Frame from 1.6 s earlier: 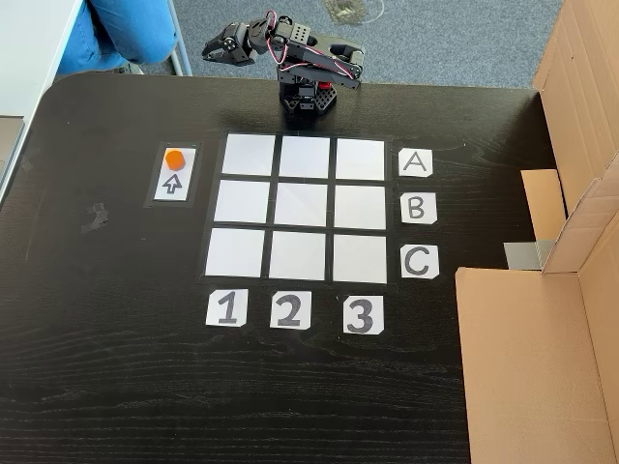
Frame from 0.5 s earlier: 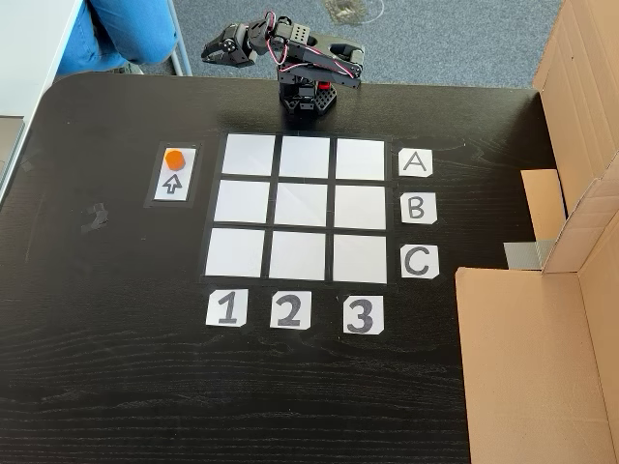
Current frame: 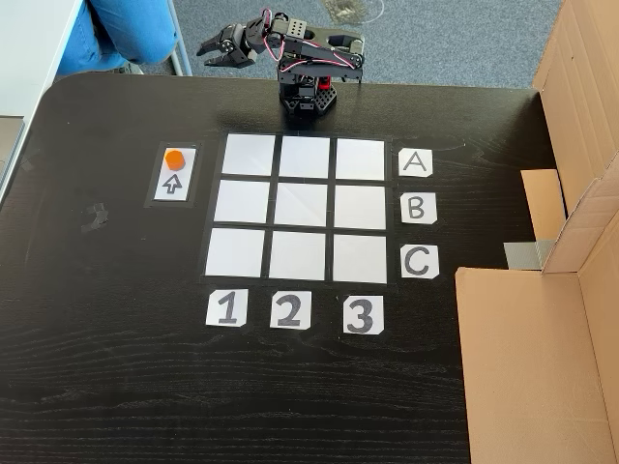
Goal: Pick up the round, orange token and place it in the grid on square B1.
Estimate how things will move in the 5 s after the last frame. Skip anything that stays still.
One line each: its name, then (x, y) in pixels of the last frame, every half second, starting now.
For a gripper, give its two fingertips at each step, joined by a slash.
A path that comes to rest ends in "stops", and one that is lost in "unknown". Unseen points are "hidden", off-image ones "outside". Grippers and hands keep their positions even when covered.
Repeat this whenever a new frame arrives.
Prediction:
gripper: (201, 65)/(202, 61) (202, 66)/(207, 33) (198, 57)/(198, 9) (198, 71)/(189, 22) (210, 92)/(191, 45) (206, 100)/(181, 56) (198, 116)/(161, 78) (196, 130)/(148, 100) (193, 138)/(142, 113) (195, 147)/(144, 127) (188, 157)/(179, 153)

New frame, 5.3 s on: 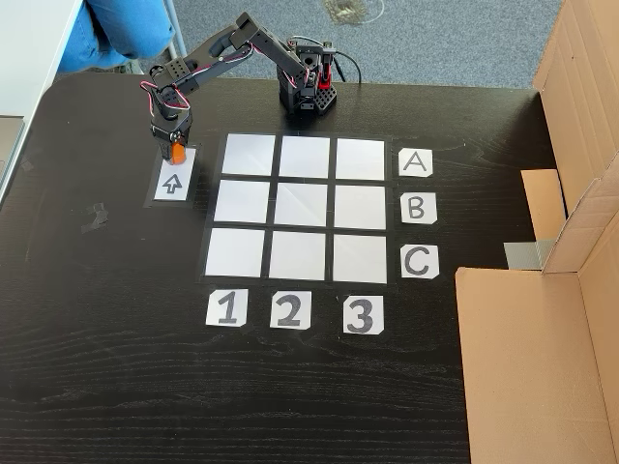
orange token: (176, 154) (183, 130) (196, 134) (210, 146) (224, 157) (229, 175) (234, 188) (239, 190) (236, 194) stops
gripper: (186, 155)/(177, 151) (186, 128)/(174, 126) (221, 139)/(210, 140) (219, 139)/(208, 139) (232, 156)/(221, 158) (238, 174)/(228, 177) (241, 183)/(231, 187) (246, 185)/(236, 190) (242, 181)/(206, 196) (217, 165)/(173, 166) (130, 27)/outside

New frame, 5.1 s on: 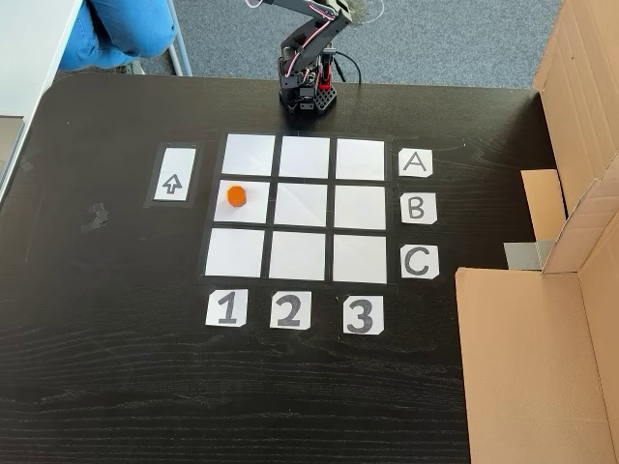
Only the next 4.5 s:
gripper: outside outside (195, 38)/(195, 38) (200, 45)/(200, 45) (200, 45)/(200, 45) (200, 45)/(200, 45) (208, 56)/(208, 56) (213, 60)/(213, 60) stops

